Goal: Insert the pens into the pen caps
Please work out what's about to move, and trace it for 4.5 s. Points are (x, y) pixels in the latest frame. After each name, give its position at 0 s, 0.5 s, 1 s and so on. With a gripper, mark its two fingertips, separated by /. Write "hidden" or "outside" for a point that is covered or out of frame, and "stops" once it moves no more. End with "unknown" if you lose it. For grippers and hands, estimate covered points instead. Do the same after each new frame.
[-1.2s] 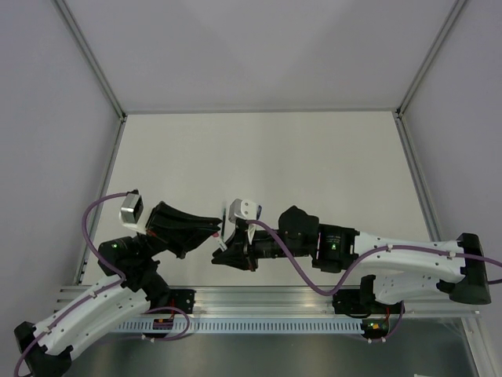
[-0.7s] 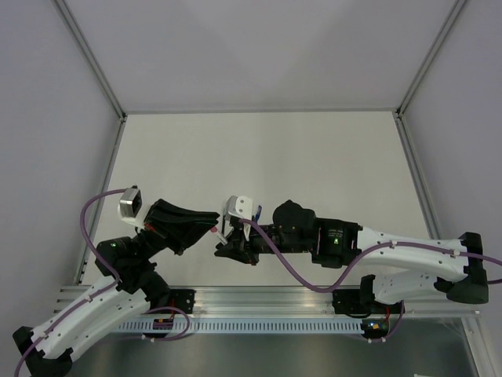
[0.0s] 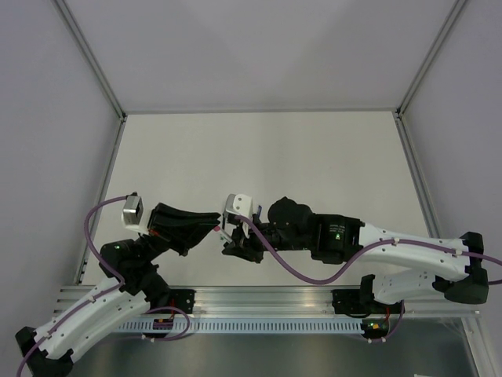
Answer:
white pen with pink end: (228, 240) (229, 240) (237, 227) (258, 197) (278, 192) hidden (273, 222) stops
pink pen cap: (216, 228) (217, 228) (231, 212) (262, 176) (277, 175) hidden (266, 207) stops
robot's left gripper: (222, 219)/(222, 219) (224, 218)/(224, 218) (226, 224)/(225, 230) (236, 227)/(230, 255) (224, 204)/(245, 210) (199, 199)/(224, 200) (196, 200)/(221, 200) (196, 199)/(221, 200) (212, 202)/(234, 210) (214, 203)/(235, 213)
robot's right gripper: (222, 247)/(223, 244) (223, 247)/(223, 244) (213, 243)/(214, 239) (235, 197)/(237, 194) (277, 208)/(280, 207) (279, 224)/(282, 224) (271, 228)/(278, 228) (270, 211)/(281, 210) (274, 211)/(299, 205) (283, 200)/(308, 197)

